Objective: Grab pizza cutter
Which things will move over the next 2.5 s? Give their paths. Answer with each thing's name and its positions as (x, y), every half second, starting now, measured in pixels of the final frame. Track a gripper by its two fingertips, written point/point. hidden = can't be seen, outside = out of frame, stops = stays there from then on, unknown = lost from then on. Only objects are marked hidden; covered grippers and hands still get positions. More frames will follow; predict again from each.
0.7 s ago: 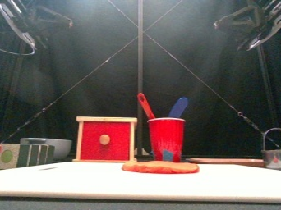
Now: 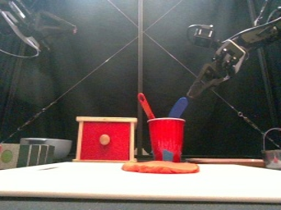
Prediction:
left gripper: (75, 31)/(75, 28) (75, 35)/(75, 32) (77, 41)/(78, 39) (78, 46)/(78, 44) (77, 50)/(78, 48) (77, 53)/(78, 51)
right gripper: (190, 97)/(188, 95) (190, 97)/(187, 96) (189, 100)/(186, 98) (191, 100)/(187, 96) (184, 108)/(182, 105) (178, 115)/(178, 112)

